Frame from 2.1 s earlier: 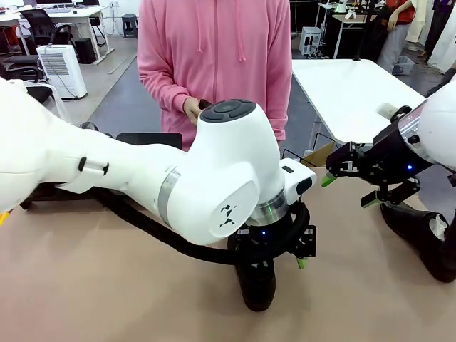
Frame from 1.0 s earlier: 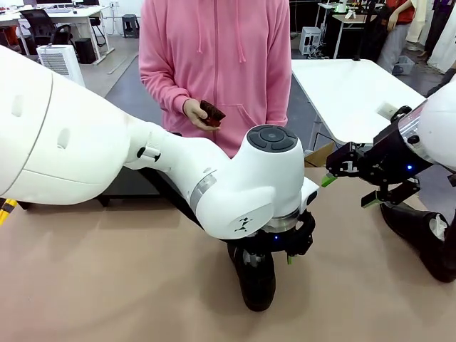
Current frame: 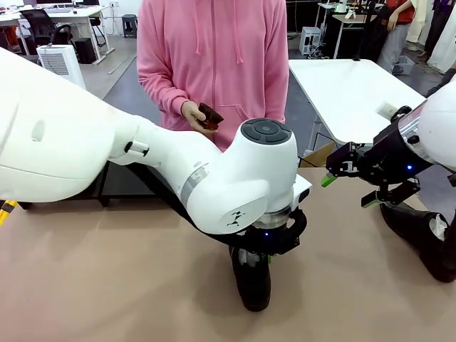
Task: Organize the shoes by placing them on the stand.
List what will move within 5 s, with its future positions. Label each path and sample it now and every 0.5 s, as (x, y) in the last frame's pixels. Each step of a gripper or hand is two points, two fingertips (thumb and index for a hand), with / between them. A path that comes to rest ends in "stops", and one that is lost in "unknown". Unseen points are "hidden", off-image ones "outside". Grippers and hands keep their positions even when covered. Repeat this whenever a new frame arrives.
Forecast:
black leather shoe: (250, 261) (210, 208) (177, 171) (156, 160) (135, 148) (125, 148) (123, 155) stops
hand on the left: (204, 119)/(217, 131) (206, 118)/(218, 130) (207, 117)/(219, 129) (206, 117)/(218, 129) (206, 116)/(218, 128) (206, 116)/(218, 129) (207, 116)/(219, 129) (210, 117)/(221, 130) (212, 117)/(224, 129) stops
robot's left gripper: (269, 259)/(267, 259) (242, 227)/(240, 226) (186, 159)/(185, 159) (155, 144)/(154, 143) (142, 142)/(141, 142) (133, 149)/(132, 148) (131, 152)/(130, 152) (133, 155)/(130, 154) (139, 145)/(123, 143) (138, 140)/(121, 139) (141, 141)/(124, 140)

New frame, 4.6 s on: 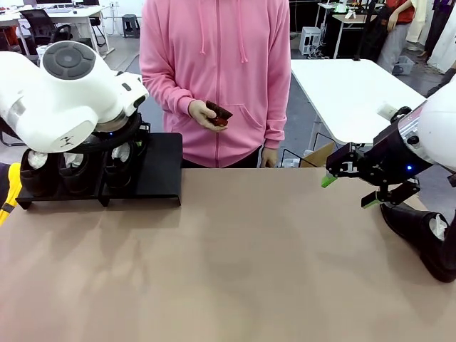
hand on the left: (215, 116)/(227, 128) (213, 116)/(224, 128) (210, 117)/(222, 128) (208, 117)/(220, 127) (206, 116)/(218, 127) (205, 117)/(217, 127) (203, 119)/(215, 131) (205, 120)/(216, 134) (205, 118)/(217, 132) (205, 117)/(219, 130) (205, 115)/(221, 127)
robot's left gripper: (139, 142)/(122, 141) (141, 141)/(124, 140) (146, 131)/(128, 131) (146, 130)/(126, 134) (146, 149)/(126, 153) (150, 147)/(130, 152) stops
robot's right gripper: (361, 204)/(325, 183) (361, 204)/(325, 183) (361, 204)/(325, 183) (361, 204)/(325, 183) (366, 208)/(327, 189) (428, 208)/(383, 200) outside/(417, 204) outside/(412, 211) (450, 223)/(407, 226) (446, 228)/(406, 231) (437, 243)/(401, 243)

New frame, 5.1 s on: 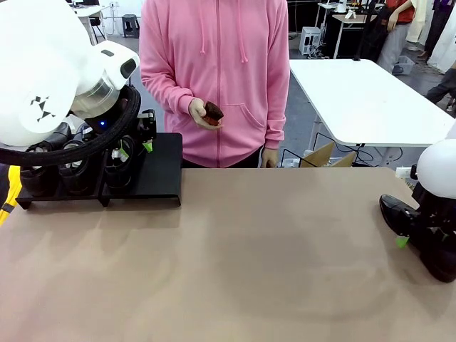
black leather shoe: (424, 237) (424, 237) (424, 236) (416, 236) (368, 243) (320, 251) (292, 249) (285, 255) stops
robot's right gripper: (436, 243)/(400, 244) (426, 245)/(408, 246) (421, 245)/(419, 246) (423, 235)/(421, 235) (376, 217)/(373, 217) (305, 256)/(303, 256) (280, 257)/(278, 256) (275, 261)/(269, 260) (280, 254)/(256, 249) (289, 255)/(252, 245) (288, 256)/(251, 246)

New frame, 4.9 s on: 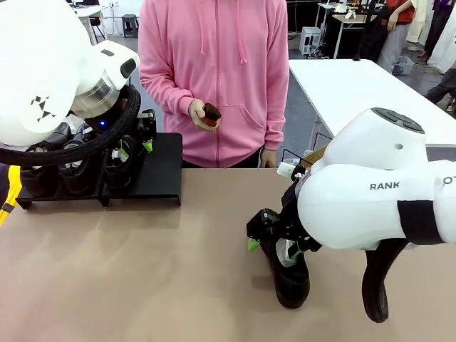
robot's left gripper: (150, 147)/(129, 151) (150, 147)/(129, 151) (150, 148)/(130, 152) (192, 179)/(171, 187) (239, 229)/(218, 237) (279, 255)/(257, 260) (292, 255)/(270, 259) (288, 256)/(268, 259) (284, 260)/(265, 262) (274, 262)/(273, 262) (277, 260)/(276, 260)
robot's right gripper: (288, 256)/(251, 246) (288, 255)/(250, 246) (319, 211)/(279, 198) (391, 180)/(352, 154) (375, 185)/(335, 162) stops

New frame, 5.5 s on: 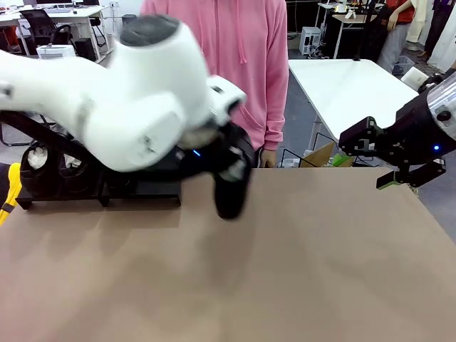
black leather shoe: (234, 171) (182, 138) (170, 133) (164, 141) (159, 149) (158, 153) (157, 156) stops
robot's left gripper: (221, 176)/(220, 176) (168, 142)/(167, 142) (157, 137)/(156, 137) (151, 145)/(149, 145) (147, 153)/(146, 153) (148, 156)/(146, 156) (152, 154)/(139, 153) (152, 145)/(135, 145) (146, 143)/(128, 142) stops

